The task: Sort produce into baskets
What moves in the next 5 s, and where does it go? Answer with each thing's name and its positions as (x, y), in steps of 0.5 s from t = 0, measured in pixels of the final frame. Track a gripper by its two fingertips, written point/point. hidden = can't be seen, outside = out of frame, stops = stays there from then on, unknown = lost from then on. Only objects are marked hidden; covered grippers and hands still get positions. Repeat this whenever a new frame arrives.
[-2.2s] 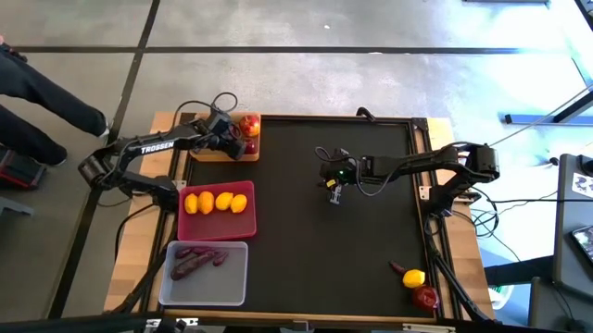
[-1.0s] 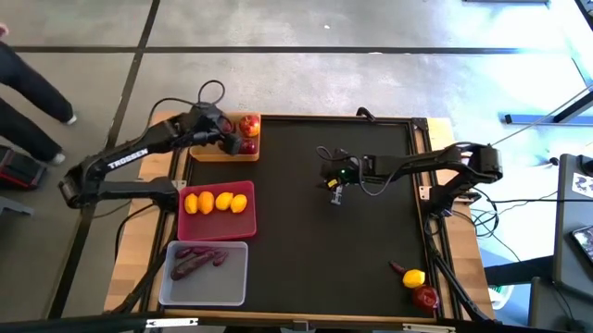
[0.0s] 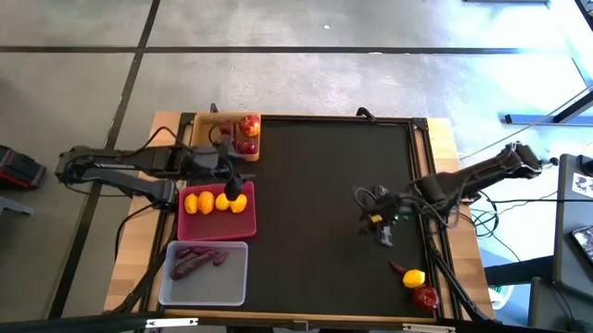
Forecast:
small purple eggplant: (398, 268) hidden hidden hidden hidden hidden (319, 220) (307, 215) (301, 216) (288, 217) (252, 229)
left gripper: (246, 157)/(255, 177) (249, 165)/(255, 184) (250, 169)/(256, 188) (251, 170)/(257, 189) (258, 175)/(264, 195) (274, 187)/(278, 209) (295, 199)/(295, 220) (304, 206)/(302, 223) (305, 209)/(302, 219) (295, 214)/(294, 220) (255, 230)/(253, 235)
right gripper: (360, 220)/(361, 233) (379, 247)/(376, 263) (394, 263)/(387, 278) (399, 264)/(392, 275) (385, 260)/(381, 267) (348, 241)/(347, 248) (317, 217)/(316, 223) (307, 211)/(306, 218) (307, 215)/(307, 226) (313, 221)/(313, 241) (322, 227)/(325, 248)

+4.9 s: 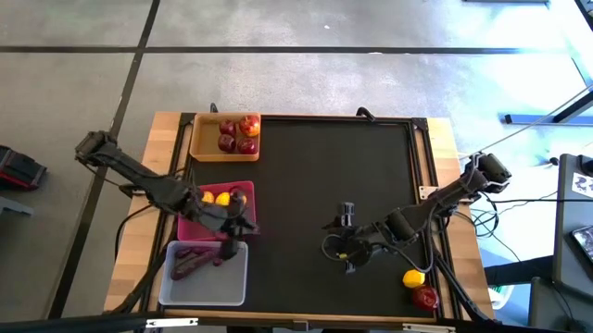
left gripper: (258, 227)/(257, 232) (242, 241)/(238, 246) (229, 253)/(223, 258) (230, 255)/(223, 260) (231, 256)/(223, 261) (232, 255)/(221, 262) (233, 254)/(219, 263) (236, 250)/(221, 261) (240, 246)/(224, 258) (244, 241)/(227, 256) (258, 227)/(244, 245)
right gripper: (322, 228)/(325, 249) (322, 223)/(322, 244) (322, 220)/(321, 242) (325, 226)/(326, 247) (340, 235)/(340, 256) (373, 250)/(368, 270) (407, 265)/(396, 284) (401, 261)/(391, 280) (385, 253)/(377, 271) (369, 244)/(363, 263) (342, 221)/(337, 239)

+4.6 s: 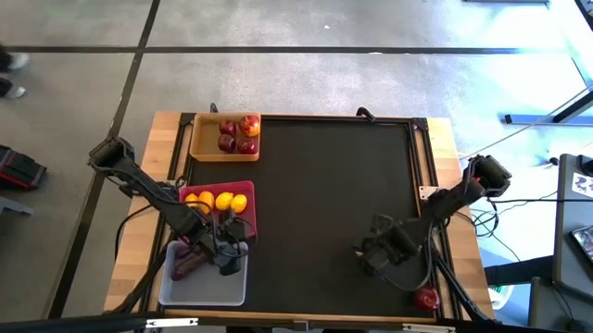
yellow lemon: hidden hidden (308, 202) (302, 202) (298, 204) (294, 206) (291, 209) (282, 210) (264, 211) (245, 212) (240, 213)
left gripper: (245, 240)/(228, 255) (261, 224)/(249, 242) (278, 207)/(272, 227) (289, 200)/(290, 218) (293, 202)/(294, 219) (294, 202)/(294, 220) (295, 201)/(294, 220) (288, 201)/(286, 221) (270, 203)/(266, 222) (252, 205)/(247, 223) (246, 206)/(240, 224)
right gripper: (366, 242)/(360, 261) (336, 215)/(331, 234) (311, 193)/(305, 212) (305, 193)/(300, 213) (301, 194)/(297, 214) (298, 197)/(292, 216) (294, 200)/(288, 218) (298, 205)/(292, 223) (313, 212)/(310, 231) (328, 220)/(327, 240) (332, 225)/(335, 244)

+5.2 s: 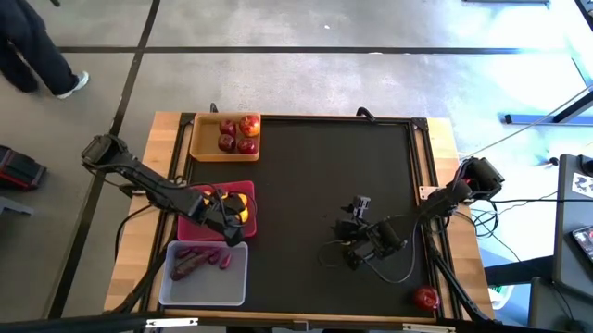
right gripper: (332, 227)/(335, 244) (333, 227)/(335, 245) (363, 243)/(359, 261) (403, 274)/(395, 292) (424, 286)/(413, 306) (429, 288)/(417, 309) (429, 289)/(418, 309) (429, 289)/(418, 309) (429, 289)/(418, 308) (427, 288)/(417, 307) (408, 279)/(399, 297)

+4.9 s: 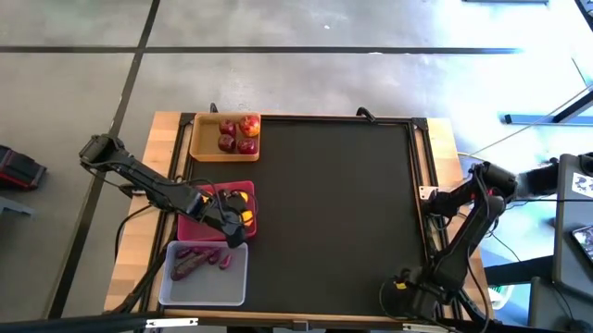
red apple: hidden (372, 265) hidden hidden (345, 209) stops
left gripper: (251, 208)/(242, 228) (259, 205)/(263, 227) (263, 201)/(268, 221) (265, 199)/(271, 217) (266, 199)/(272, 217) (268, 197)/(274, 217) (270, 196)/(276, 217) (277, 195)/(281, 217) (299, 197)/(302, 218) (321, 198)/(322, 219) (339, 198)/(339, 218)
right gripper: (417, 285)/(407, 303) (374, 255)/(366, 274) (348, 213)/(345, 232) (335, 191)/(335, 211) (343, 198)/(343, 218) (347, 195)/(347, 215) (352, 191)/(351, 212) (357, 190)/(355, 211) (361, 199)/(359, 219) (365, 208)/(363, 226) (367, 213)/(365, 230)

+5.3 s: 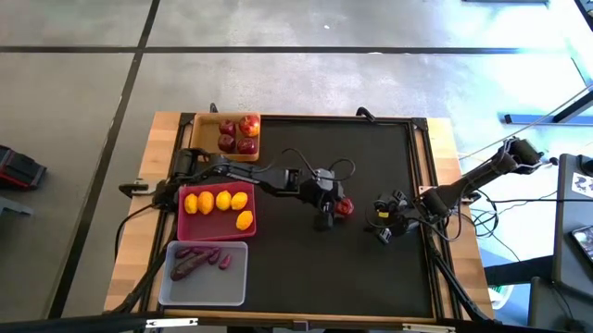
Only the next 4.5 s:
red apple: (343, 208) (343, 208) (343, 208) (343, 208) (343, 209) (336, 203) (312, 182) (262, 152) (228, 132) hidden
left gripper: (345, 198)/(346, 216) (345, 199)/(343, 220) (347, 197)/(347, 219) (347, 198)/(347, 218) (347, 201)/(347, 217) (341, 195)/(340, 212) (316, 174)/(316, 193) (267, 144)/(268, 162) (228, 126)/(229, 142) (218, 128)/(216, 145)
right gripper: (367, 213)/(365, 230) (366, 212)/(364, 229) (366, 211)/(363, 228) (365, 210)/(362, 227) (365, 209)/(361, 225) (365, 209)/(361, 225) (365, 208)/(361, 224) (365, 207)/(360, 222) stops

